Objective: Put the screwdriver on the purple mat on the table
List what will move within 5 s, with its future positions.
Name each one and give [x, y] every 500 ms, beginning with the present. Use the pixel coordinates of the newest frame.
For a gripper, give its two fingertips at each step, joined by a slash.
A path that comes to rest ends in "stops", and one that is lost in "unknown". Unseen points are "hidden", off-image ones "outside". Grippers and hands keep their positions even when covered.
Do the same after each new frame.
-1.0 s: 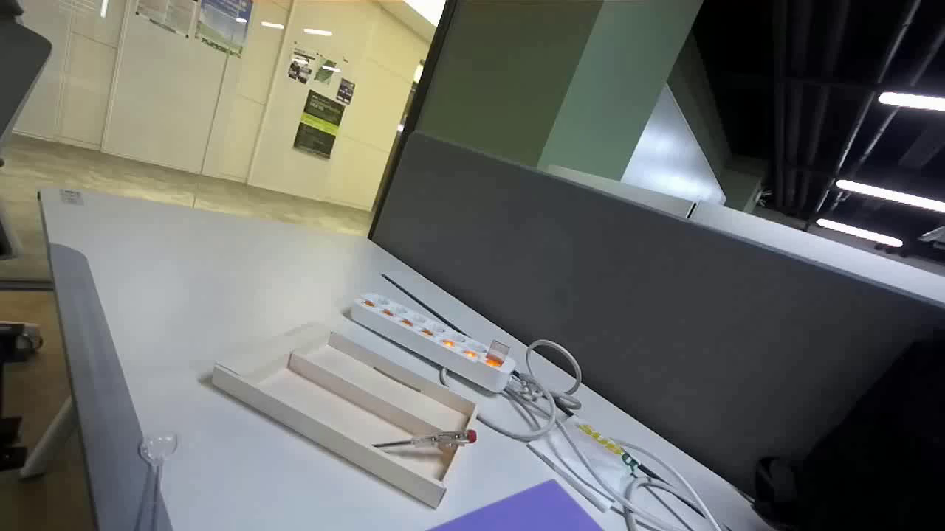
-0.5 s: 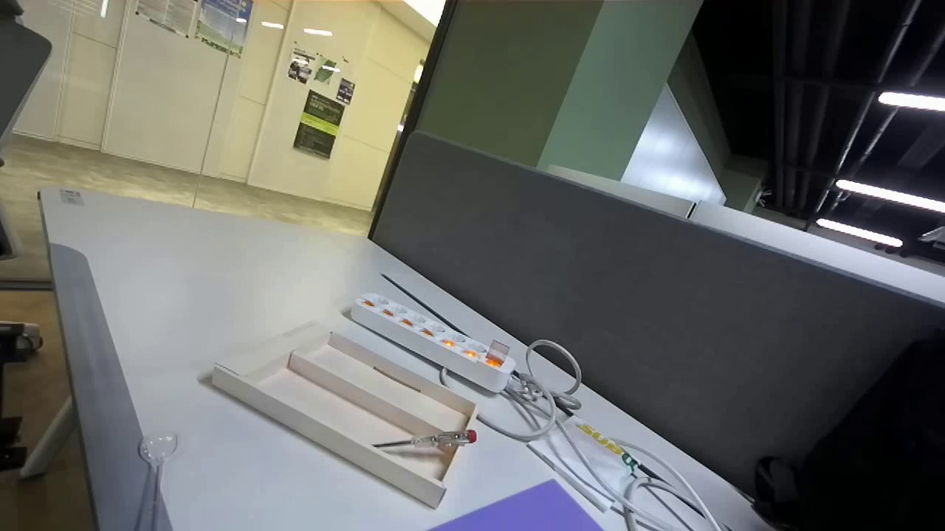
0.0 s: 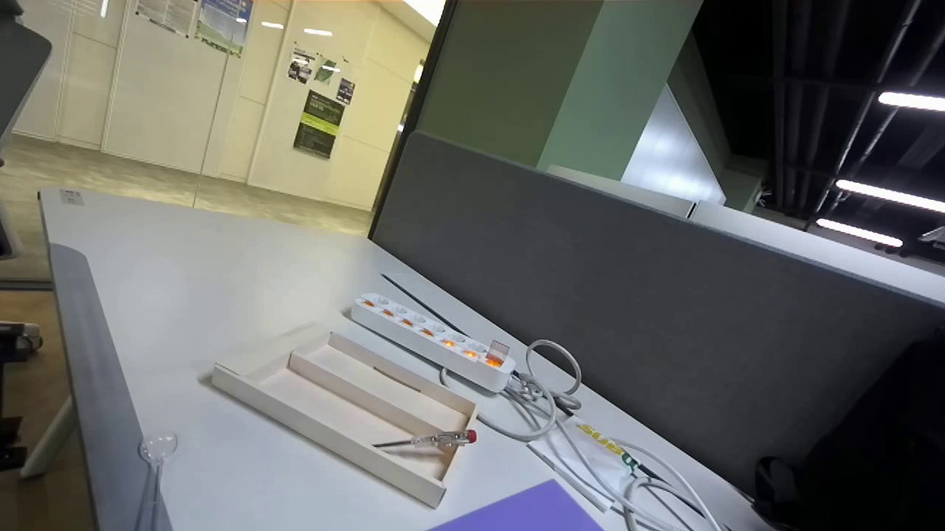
gripper: outside outside [801, 163]/[634, 133] [660, 312]/[575, 266] [545, 367]/[499, 322] [524, 369]/[485, 325] [515, 383]/[474, 340] [506, 429]/[465, 388] [504, 453]/[465, 413] [488, 453]/[465, 428] [474, 439]/[468, 431]

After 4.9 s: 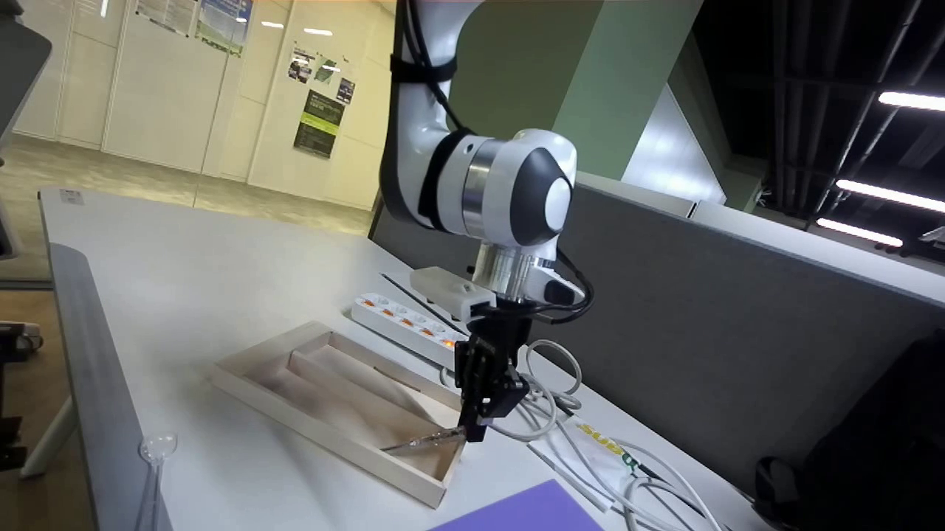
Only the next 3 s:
clear screwdriver with red cap: [431, 438] [463, 452] [515, 488] [507, 514] [502, 530] hidden hidden
gripper: [474, 439]/[466, 429] [512, 454]/[507, 445] [586, 503]/[582, 491] outside outside outside outside

